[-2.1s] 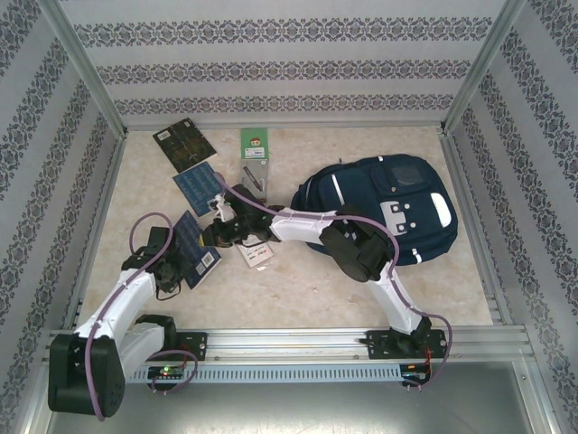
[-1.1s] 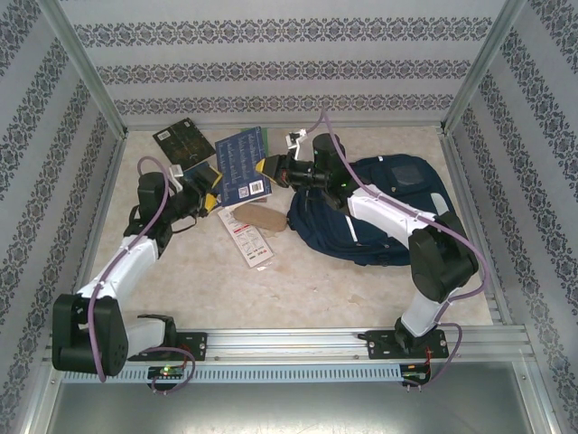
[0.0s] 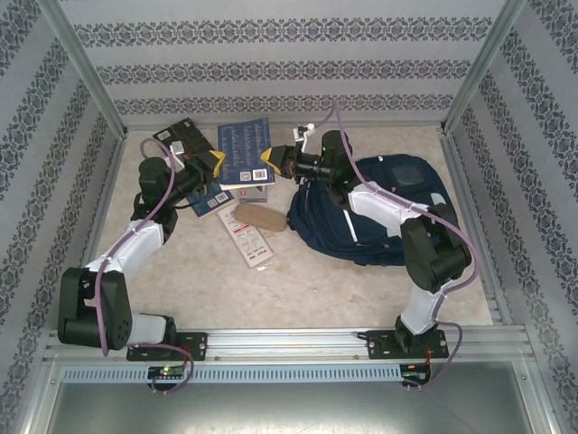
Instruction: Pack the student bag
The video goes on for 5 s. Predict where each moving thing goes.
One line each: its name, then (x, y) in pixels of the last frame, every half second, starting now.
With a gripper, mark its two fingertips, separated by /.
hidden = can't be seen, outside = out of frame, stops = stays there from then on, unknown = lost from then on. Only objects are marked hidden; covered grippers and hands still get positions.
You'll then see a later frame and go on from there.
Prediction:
navy blue book: (246, 154) (247, 161) (248, 165) (249, 170) (269, 184) (313, 205) hidden hidden hidden hidden hidden
navy backpack: (374, 210) (374, 210) (374, 210) (374, 210) (370, 207) (361, 199) (354, 196) (353, 197) (353, 199) (356, 207) (359, 214)
robot's left gripper: (223, 157)/(223, 156) (227, 158)/(227, 158) (227, 162)/(227, 161) (227, 164)/(227, 163) (244, 179)/(245, 178) (291, 202)/(292, 201) (334, 198)/(335, 198) (354, 205)/(359, 202) (328, 213)/(350, 201) (285, 201)/(313, 189) (229, 188)/(256, 173)
robot's right gripper: (262, 158)/(262, 159) (271, 162)/(276, 169) (322, 189)/(333, 190) (328, 212)/(330, 211) (339, 184)/(339, 184) (346, 164)/(346, 164) (349, 159)/(349, 159) (346, 158)/(346, 158) (354, 164)/(354, 164) (352, 176)/(361, 178) (320, 181)/(348, 184)

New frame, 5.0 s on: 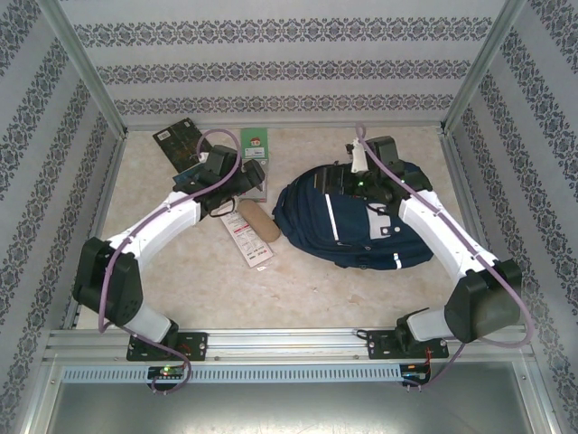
teal blue book: (203, 189) (200, 196) (196, 203) (188, 219) (180, 237) (179, 248) (190, 248) (196, 249) (196, 248) (193, 247) (191, 246)
robot's left gripper: (229, 188)/(256, 173) (210, 194)/(233, 177) (205, 204)/(225, 186) (182, 249)/(204, 229) (161, 256)/(177, 239) (155, 243)/(158, 238) (175, 232)/(175, 232) (176, 241)/(182, 234) (175, 267)/(180, 260) (177, 266)/(179, 262) (174, 265)/(176, 263)
robot's right gripper: (319, 181)/(347, 184) (289, 181)/(317, 180) (260, 193)/(288, 189) (243, 189)/(272, 186) (218, 211)/(237, 207) (210, 221)/(228, 217) (214, 223)/(232, 219) (215, 224)/(226, 222) (207, 236)/(218, 234) (208, 244)/(218, 240) (199, 236)/(208, 236)

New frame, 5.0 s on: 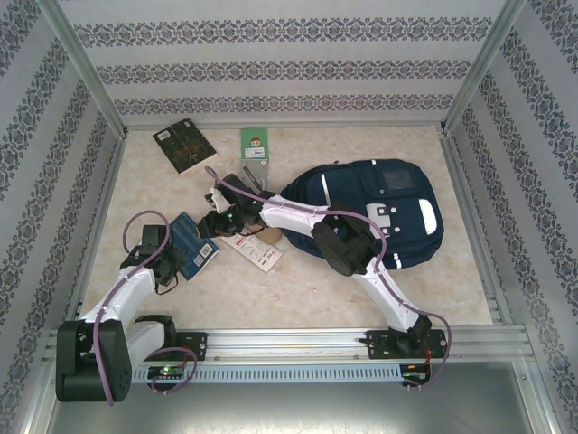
teal blue book: (191, 246) (189, 246) (188, 247) (189, 246) (190, 246) (210, 204) (219, 182) (222, 176) (225, 182) (230, 188) (254, 193)
robot's left gripper: (174, 265)/(176, 263) (173, 266)/(175, 264) (173, 266)/(175, 264) (175, 267)/(177, 264) (179, 267)/(181, 264) (184, 241)/(193, 224) (205, 198)/(207, 180) (209, 180)/(209, 178) (209, 182)/(209, 180) (216, 191)/(217, 189) (230, 195)/(232, 193)
robot's right gripper: (199, 237)/(208, 236) (195, 238)/(202, 238) (200, 243)/(207, 241) (180, 234)/(186, 234) (198, 251)/(201, 251) (218, 214)/(220, 214) (231, 189)/(232, 191) (230, 184)/(232, 188) (278, 192)/(290, 194) (309, 212)/(321, 210) (318, 203)/(318, 203)

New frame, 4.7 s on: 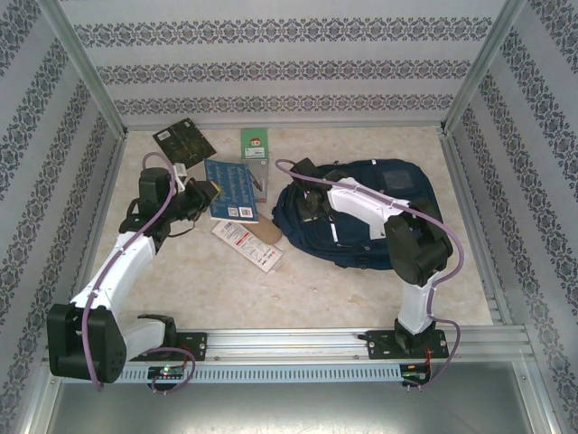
teal blue book: (231, 191) (270, 194) hidden hidden hidden hidden hidden hidden hidden hidden hidden
black book: (184, 146) (184, 146) (184, 146) (184, 146) (184, 146) (184, 146) (184, 146) (184, 146) (184, 146) (184, 147) (186, 163)
navy backpack: (359, 214) (360, 206) (360, 201) (359, 201) (359, 200) (359, 201) (361, 207) (363, 211) stops
robot's left gripper: (218, 191)/(219, 189) (250, 198)/(251, 196) (310, 191)/(312, 190) (350, 208)/(351, 207) (352, 217)/(370, 207) (318, 213)/(343, 200) (271, 192)/(300, 180) (237, 187)/(264, 175) (210, 160)/(232, 144) (203, 142)/(220, 124) (195, 170)/(211, 151)
robot's right gripper: (315, 212)/(315, 212) (332, 182)/(332, 182) (351, 169)/(351, 169) (352, 166)/(352, 166) (353, 166)/(353, 166) (354, 169)/(354, 169) (349, 183)/(349, 183) (337, 194)/(338, 194) (321, 194)/(336, 194) (303, 195)/(332, 196) (290, 195)/(319, 194)

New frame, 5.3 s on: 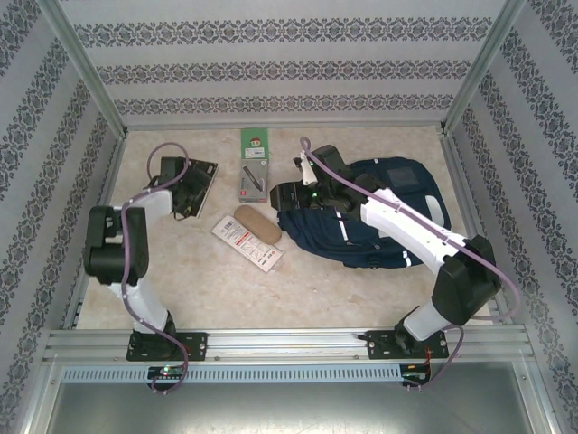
black book: (191, 186) (195, 208) (198, 226) (199, 227) (201, 228) (200, 228) (206, 217) (199, 211) (195, 201) (199, 191) (211, 188)
flat white printed package: (247, 243) (255, 245) (262, 246) stops
brown glasses case: (257, 224) (262, 225) (266, 225) stops
robot's left gripper: (190, 203)/(205, 182) (216, 243)/(231, 221) (176, 230)/(195, 206) (169, 246)/(187, 225) (179, 254)/(194, 232) (176, 250)/(193, 231) (194, 236)/(204, 218) (197, 225)/(199, 222) (186, 209)/(189, 206) (195, 204)/(198, 201) (201, 204)/(203, 201)
robot's right gripper: (274, 199)/(303, 197) (257, 205)/(284, 202) (236, 218)/(248, 216) (218, 219)/(227, 218) (222, 224)/(230, 223) (218, 225)/(225, 224) (224, 217)/(231, 216) (222, 217)/(230, 217) (230, 199)/(243, 195) (313, 210)/(322, 208) (322, 216)/(322, 216)

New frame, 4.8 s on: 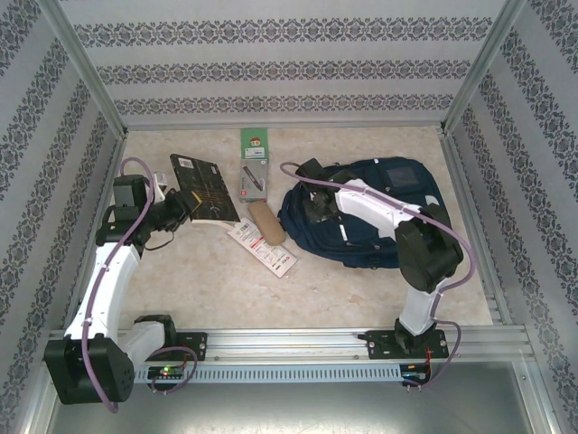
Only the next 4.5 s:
black book: (204, 190) (221, 186) (272, 179) (299, 189) (325, 198) (352, 208) (357, 210) (361, 212) hidden hidden
navy backpack: (364, 212) (364, 212) (364, 201) (364, 199) (363, 198) (363, 196) (363, 196) (363, 197) (363, 203) (363, 207)
robot's left gripper: (197, 203)/(200, 201) (213, 201)/(216, 198) (265, 193)/(267, 191) (328, 197)/(331, 196) (340, 199)/(342, 198) (339, 221)/(341, 219) (358, 224)/(373, 217) (336, 219)/(355, 213) (293, 192)/(316, 188) (245, 184)/(277, 180)
robot's right gripper: (317, 215)/(326, 212) (323, 208)/(323, 208) (350, 172)/(350, 172) (362, 164)/(362, 164) (362, 164)/(362, 164) (362, 162)/(362, 162) (360, 161)/(360, 161) (360, 162)/(360, 162) (350, 180)/(350, 180) (344, 184)/(344, 184)

